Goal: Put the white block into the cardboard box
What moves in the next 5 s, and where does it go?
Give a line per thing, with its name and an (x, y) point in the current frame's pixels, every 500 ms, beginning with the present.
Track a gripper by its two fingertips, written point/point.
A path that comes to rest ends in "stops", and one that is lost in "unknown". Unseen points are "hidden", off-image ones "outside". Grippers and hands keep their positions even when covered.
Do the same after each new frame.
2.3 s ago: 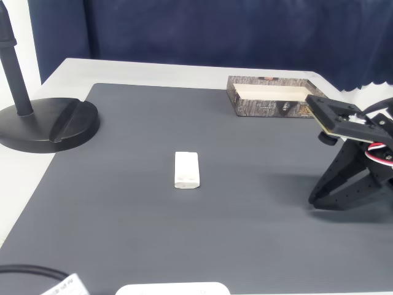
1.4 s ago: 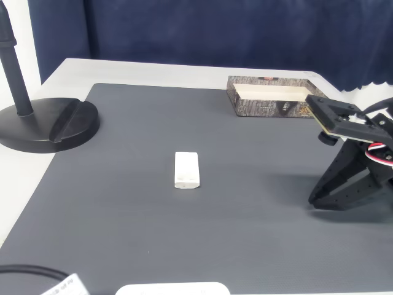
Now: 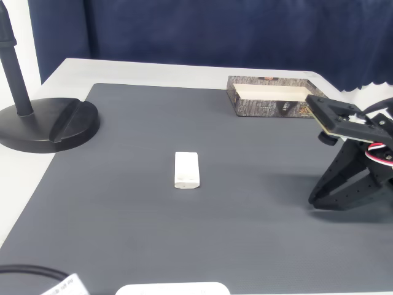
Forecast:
black robot gripper: (315, 206)/(310, 201) (317, 208)/(313, 203) (320, 210)/(315, 204) (289, 164)/(285, 159) (259, 137)/(255, 133) (229, 140)/(226, 135) (200, 143)/(198, 138) (198, 144)/(195, 139) (195, 146)/(192, 141) (192, 147)/(189, 143) (187, 148)/(183, 144)

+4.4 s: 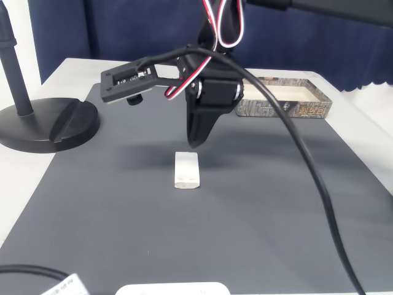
black robot gripper: (193, 147)/(190, 143) (188, 148)/(184, 144) (184, 146)/(181, 143) (183, 143)/(178, 140) (181, 140)/(176, 137) (191, 142)/(175, 139) (204, 148)/(174, 144) (216, 154)/(172, 149) (222, 160)/(170, 154) (218, 165)/(168, 159) (214, 171)/(166, 164)

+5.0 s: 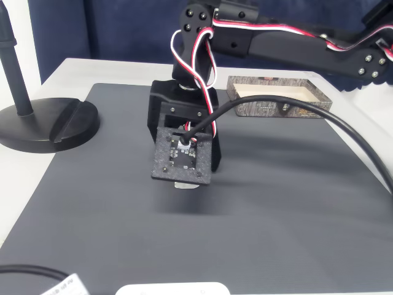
white block: (187, 170) (187, 170) (186, 170) (184, 170) (184, 166) (187, 154) (189, 142) (200, 129) (221, 114) (243, 96) (262, 86)
black robot gripper: (214, 171)/(166, 164) (210, 172)/(165, 165) (206, 172)/(165, 166) (199, 173)/(169, 167) (196, 169)/(172, 163) (199, 158)/(174, 150) (202, 147)/(177, 137) (212, 135)/(188, 124) (234, 121)/(211, 108) (255, 103)/(239, 88) (271, 93)/(260, 78)

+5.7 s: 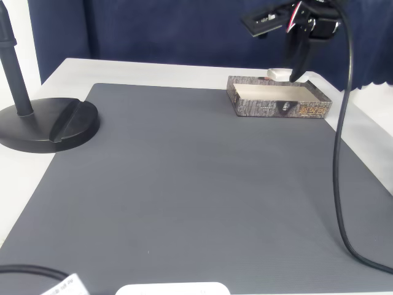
white block: (287, 75) (284, 77) (280, 79) (277, 82) (276, 90) (274, 94) (272, 95) (271, 97) stops
black robot gripper: (292, 81)/(287, 68) (288, 83)/(283, 70) (284, 86)/(279, 72) (281, 89)/(275, 75) (279, 96)/(274, 82) (277, 100)/(272, 86) (275, 101)/(270, 87) (277, 100)/(269, 85) (279, 99)/(269, 83) (277, 83)/(271, 74) (285, 95)/(282, 91)

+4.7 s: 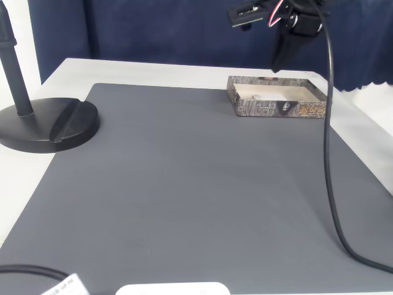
black robot gripper: (275, 73)/(273, 68) (292, 110)/(288, 106) (310, 148)/(304, 143) (325, 180)/(318, 174) (329, 188)/(323, 183) (334, 197)/(329, 192) (332, 203)/(327, 197) (325, 207)/(320, 201) (319, 208)/(315, 202) stops

